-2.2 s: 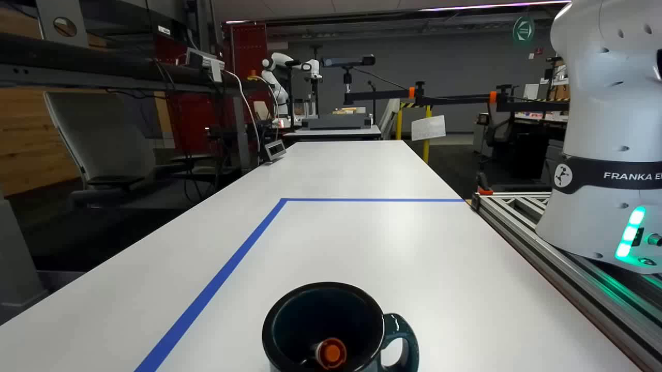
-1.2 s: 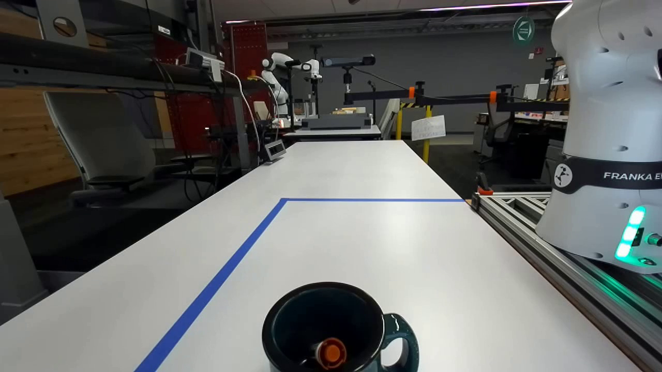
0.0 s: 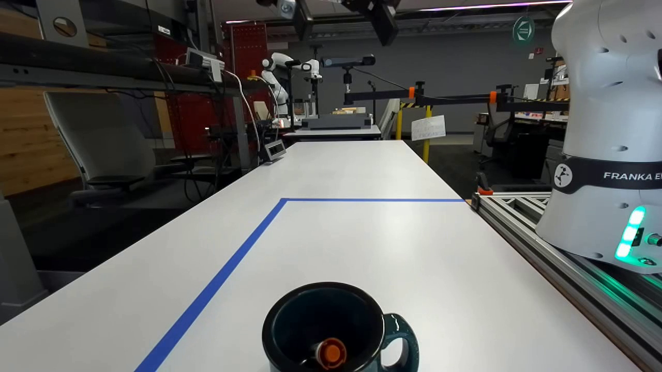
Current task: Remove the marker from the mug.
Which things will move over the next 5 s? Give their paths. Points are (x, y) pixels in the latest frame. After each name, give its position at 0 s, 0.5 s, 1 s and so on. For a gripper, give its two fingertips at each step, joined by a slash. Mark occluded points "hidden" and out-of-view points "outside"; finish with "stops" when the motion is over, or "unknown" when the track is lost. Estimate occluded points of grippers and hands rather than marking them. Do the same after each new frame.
gripper: (389, 42)/(314, 37) (384, 98)/(313, 107) (382, 127)/(304, 140) (391, 142)/(312, 156) (393, 143)/(315, 157) (382, 157)/(303, 170) (387, 189)/(303, 202) (386, 201)/(300, 213) (396, 214)/(316, 228) (388, 242)/(337, 253) (367, 271)/(315, 278)

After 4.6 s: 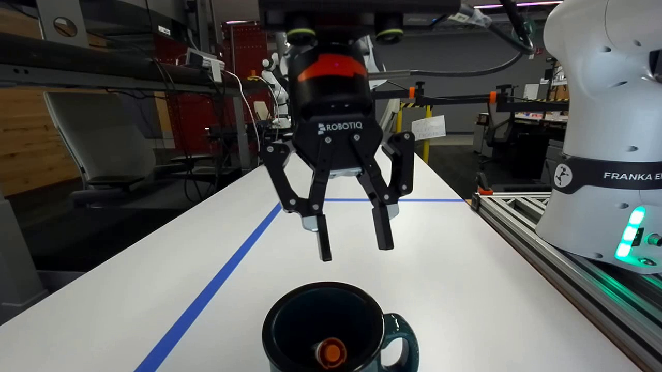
marker with orange-brown cap: (326, 352) (326, 352) (326, 352) (326, 352) (326, 352) (324, 353) (324, 353) (336, 347) (346, 313) (323, 252) (306, 217)
gripper: (385, 247)/(331, 257) (364, 277)/(312, 284) (359, 303)/(308, 310) (344, 323)/(311, 328) (350, 334)/(304, 343) (348, 345)/(297, 355) (332, 357)/(310, 361) (350, 355)/(327, 360) (358, 318)/(333, 323) (340, 260)/(315, 263) (314, 220)/(294, 220)

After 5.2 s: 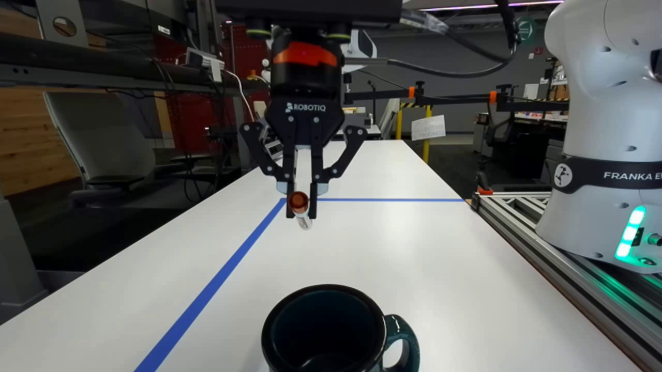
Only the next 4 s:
marker with orange-brown cap: (301, 212) (320, 235) (333, 268) (332, 275) (340, 277) (347, 279) (350, 279) stops
gripper: (312, 217)/(295, 217) (328, 239)/(315, 239) (340, 268)/(328, 270) (338, 283)/(326, 285) (342, 291)/(322, 294) (365, 284)/(308, 294) (383, 251)/(319, 266) (390, 211)/(325, 225) (390, 193)/(324, 201)

